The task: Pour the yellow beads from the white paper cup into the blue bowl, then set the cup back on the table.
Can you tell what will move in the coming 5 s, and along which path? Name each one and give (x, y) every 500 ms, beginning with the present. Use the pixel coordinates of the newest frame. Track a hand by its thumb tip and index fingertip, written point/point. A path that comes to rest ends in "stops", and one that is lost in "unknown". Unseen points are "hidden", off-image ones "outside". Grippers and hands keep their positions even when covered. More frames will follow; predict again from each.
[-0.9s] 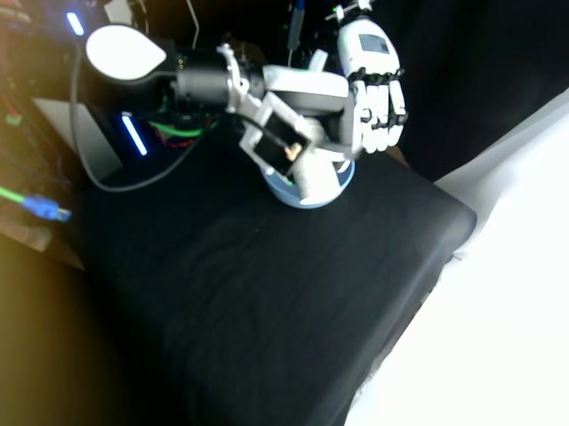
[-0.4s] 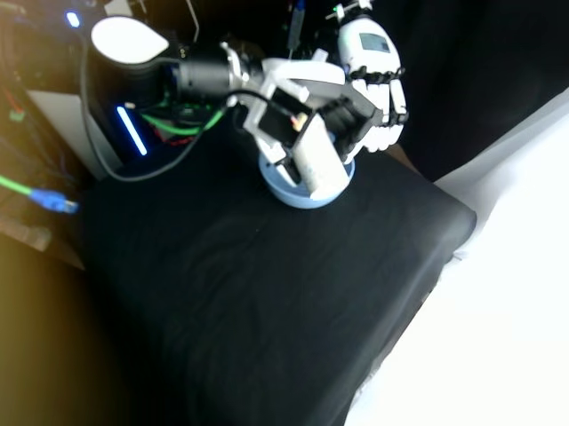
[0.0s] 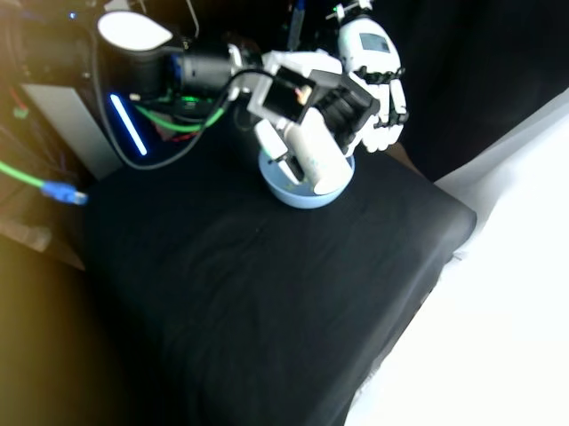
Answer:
white paper cup: (317, 151) (317, 154) (316, 157) (316, 161) (318, 165) (316, 155) (318, 154) (319, 155) (318, 175) (312, 194) (296, 223)
left robot hand: (297, 184)/(336, 162) (297, 187)/(335, 165) (296, 191)/(334, 168) (296, 194)/(335, 171) (297, 198)/(336, 176) (296, 189)/(335, 166) (299, 188)/(337, 164) (300, 189)/(338, 165) (296, 196)/(336, 179) (289, 203)/(333, 191) (273, 220)/(322, 213)
right robot hand: (300, 108)/(371, 152) (300, 108)/(370, 152) (300, 107)/(370, 152) (300, 106)/(374, 151) (299, 106)/(373, 152) (300, 107)/(370, 153) (300, 107)/(370, 153) (300, 107)/(370, 154) (295, 109)/(368, 156) (291, 112)/(366, 158) (290, 115)/(365, 160)

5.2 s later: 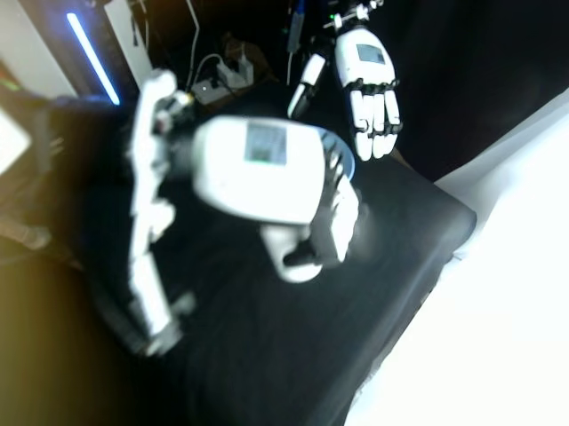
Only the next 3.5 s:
white paper cup: (287, 239) (270, 264) hidden hidden hidden (263, 256) stops
left robot hand: (265, 229)/(316, 225) (247, 248)/(294, 251) (230, 248)/(277, 261) (227, 248)/(273, 261) (230, 241)/(283, 258) (235, 214)/(325, 247) (231, 210)/(338, 243) (219, 211)/(327, 236)
right robot hand: (290, 117)/(365, 161) (297, 114)/(372, 154) (301, 113)/(375, 150) stops

